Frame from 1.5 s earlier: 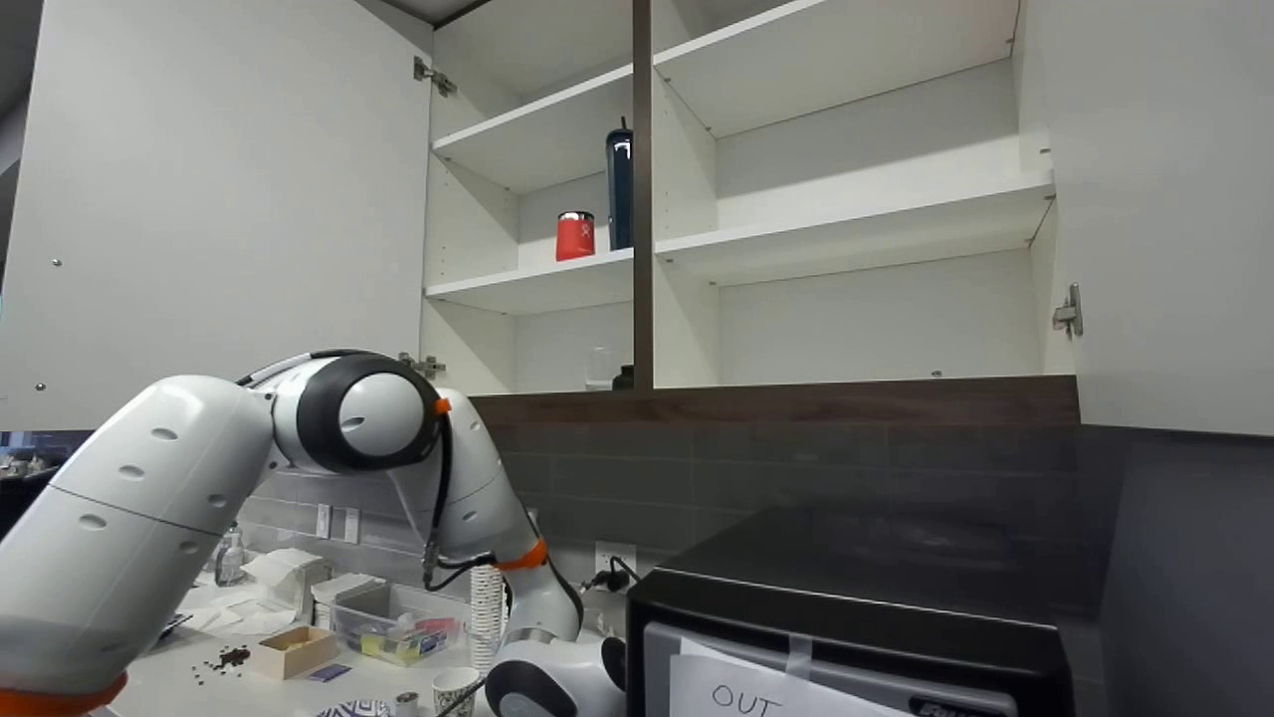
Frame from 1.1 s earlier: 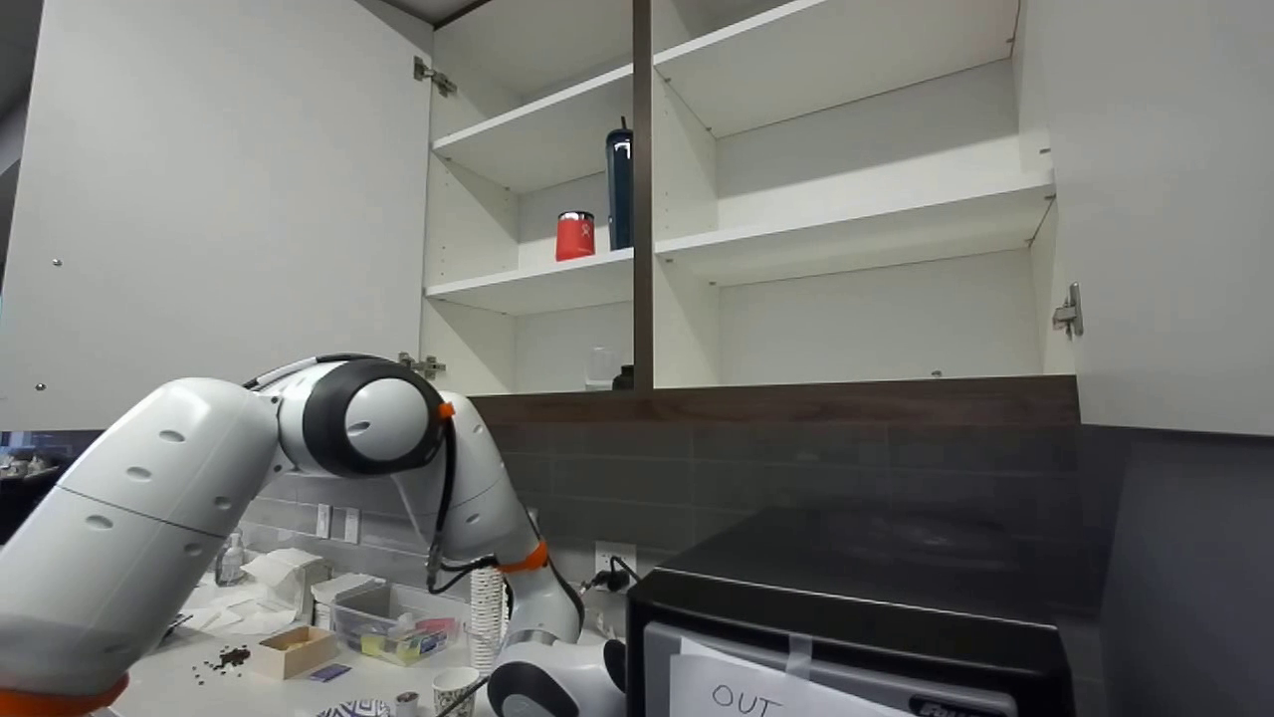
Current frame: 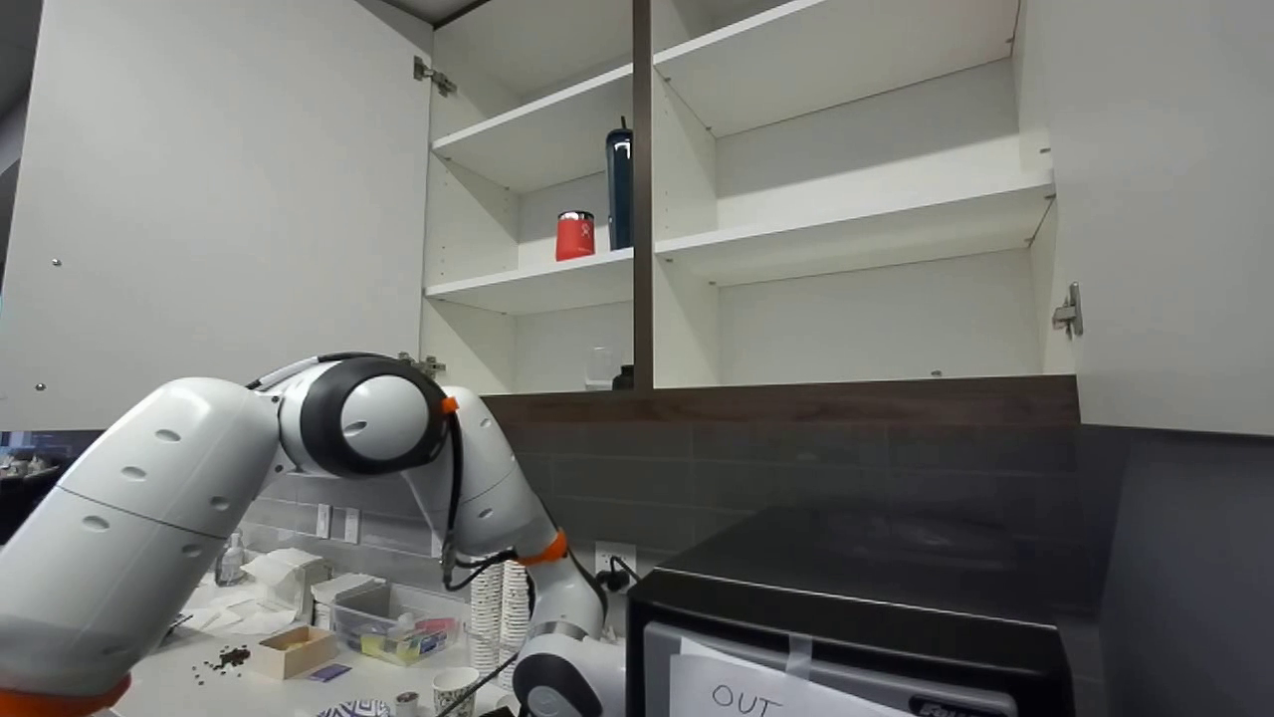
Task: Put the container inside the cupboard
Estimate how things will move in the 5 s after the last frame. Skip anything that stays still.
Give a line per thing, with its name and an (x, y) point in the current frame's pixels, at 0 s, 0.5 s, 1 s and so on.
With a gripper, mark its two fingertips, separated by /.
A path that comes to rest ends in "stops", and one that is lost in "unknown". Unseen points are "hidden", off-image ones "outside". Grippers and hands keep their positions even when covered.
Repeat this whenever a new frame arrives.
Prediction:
beige clamshell food container: hidden hidden hidden (440, 713) (437, 702) (440, 658) (462, 534) (457, 477) (448, 440) (440, 411) (445, 397)
gripper: outside outside outside outside outside (485, 666)/(481, 661) (494, 534)/(490, 531) (490, 475)/(486, 472) (475, 435)/(471, 433) (468, 408)/(464, 406) (469, 408)/(465, 406)

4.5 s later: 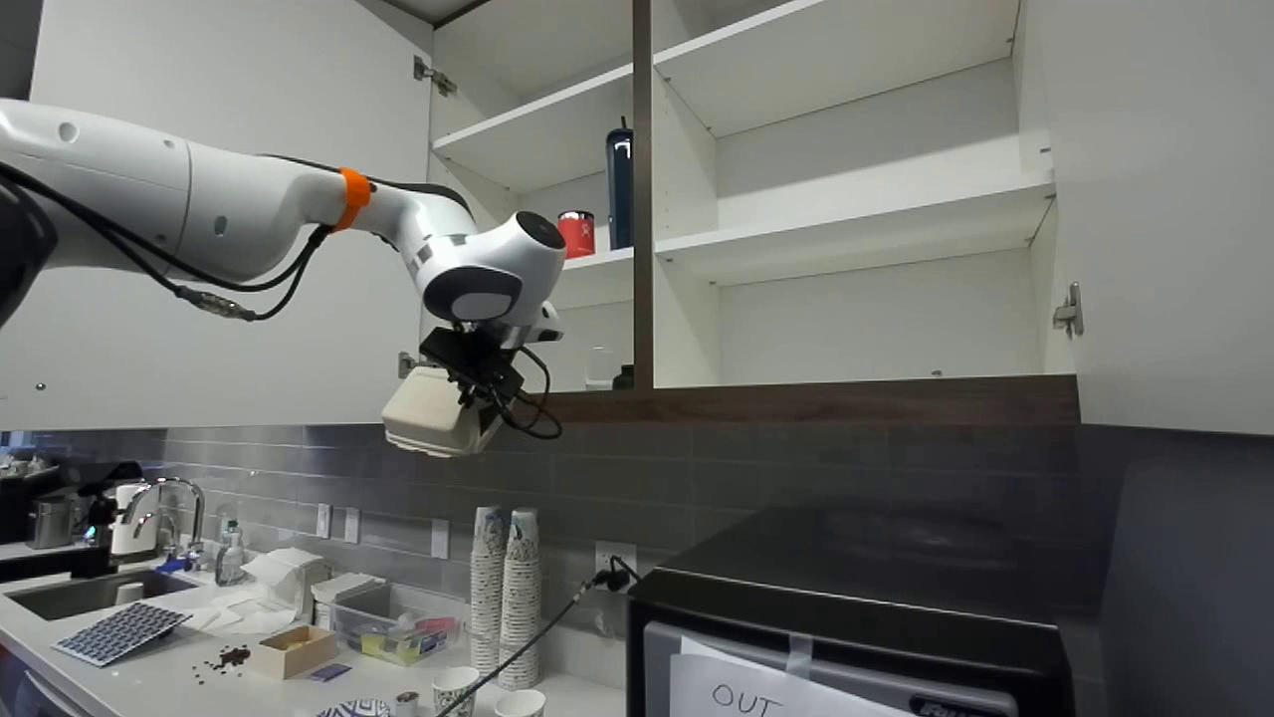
beige clamshell food container: (440, 412) (445, 398) (449, 384) (455, 370) (472, 370) (481, 366) (490, 363) (496, 363) (500, 368) stops
gripper: (468, 408)/(464, 406) (469, 409)/(465, 406) (455, 373)/(451, 371) (465, 360)/(462, 358) (480, 359)/(477, 357) (485, 360)/(482, 358) (487, 350)/(485, 347) (489, 350)/(487, 347) (498, 356)/(495, 350) (511, 360)/(499, 339) (521, 345)/(502, 322)

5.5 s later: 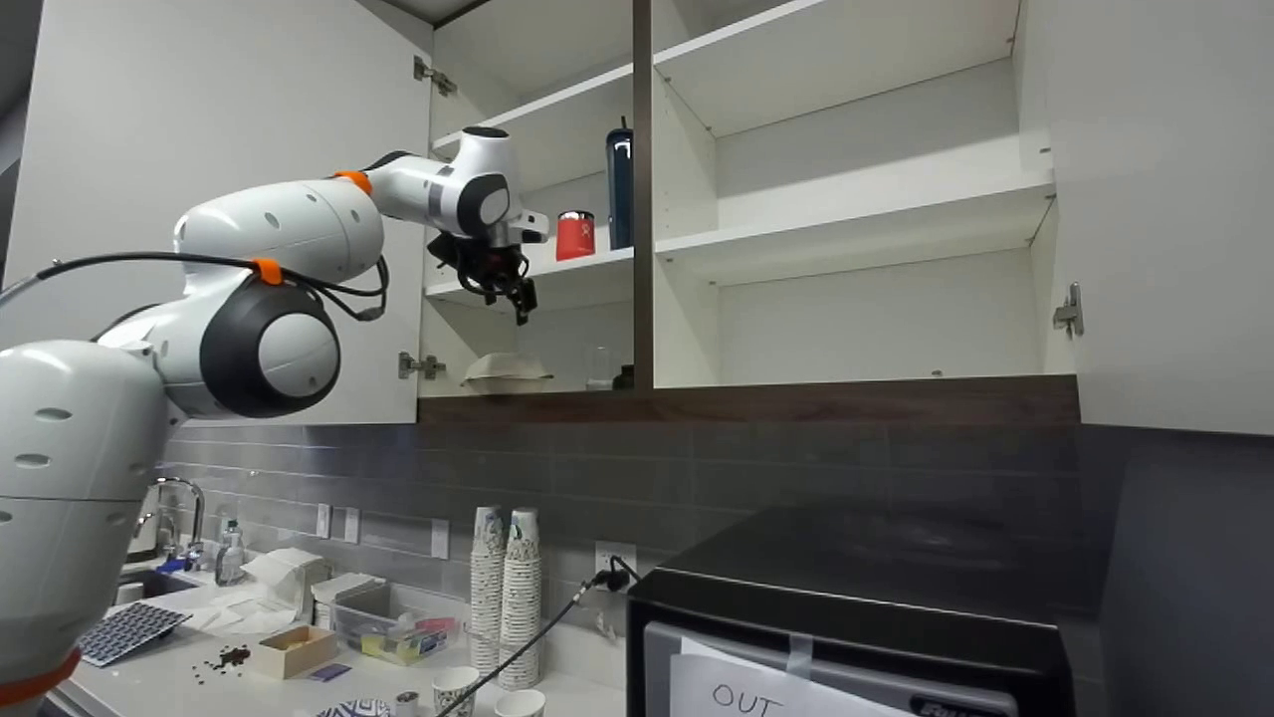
gripper: (523, 324)/(493, 306) (505, 335)/(469, 316) (473, 364)/(448, 351) (458, 372)/(456, 371) (468, 368)/(468, 367) (485, 362)/(485, 361) (500, 361)/(500, 361) (516, 361)/(516, 361) (535, 345)/(520, 339) (522, 333)/(484, 326) (495, 336)/(450, 330)

